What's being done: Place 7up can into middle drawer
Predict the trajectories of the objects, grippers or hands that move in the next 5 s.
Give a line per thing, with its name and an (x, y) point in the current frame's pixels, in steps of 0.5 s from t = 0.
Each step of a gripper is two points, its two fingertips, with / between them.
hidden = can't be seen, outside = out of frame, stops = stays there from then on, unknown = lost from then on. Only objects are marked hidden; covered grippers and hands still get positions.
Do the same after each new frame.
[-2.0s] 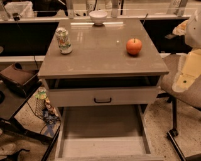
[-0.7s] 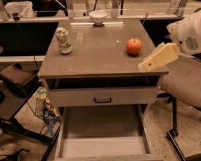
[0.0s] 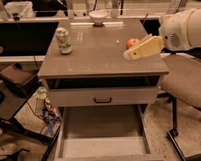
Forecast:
robot gripper: (126, 57)/(126, 53) (121, 55)/(120, 52) (98, 48)/(97, 45) (75, 42)/(74, 39) (58, 40)/(58, 37) (52, 39)/(51, 36) (51, 40)/(51, 37) (56, 44)/(55, 41) (59, 47)/(58, 45) (54, 49)/(53, 47) (52, 46)/(53, 44)

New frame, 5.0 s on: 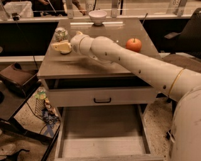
7up soda can: (64, 41) (63, 41) (62, 41) (60, 42) (61, 39) (64, 43) (67, 60) (83, 80) (87, 88) (84, 102) (80, 124)
robot gripper: (52, 46)/(53, 44) (55, 42)/(66, 36) (56, 42)/(64, 36) (53, 43)/(61, 37) (55, 41)/(63, 35) (58, 45)/(66, 38) (62, 65)/(70, 53) (78, 86)/(86, 72) (82, 94)/(89, 81) (80, 109)/(86, 94) (78, 131)/(82, 115)

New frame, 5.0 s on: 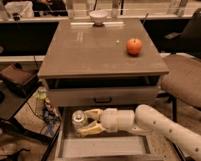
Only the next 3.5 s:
7up soda can: (80, 124) (79, 129) (78, 131) (75, 131) (73, 131) (73, 132) (73, 132) (73, 129)
robot gripper: (78, 131)/(82, 115) (77, 136)/(81, 121) (75, 137)/(79, 123) (73, 137)/(77, 123) (71, 137)/(75, 124) (71, 137)/(75, 124) (72, 137)/(75, 125) (72, 135)/(75, 122)

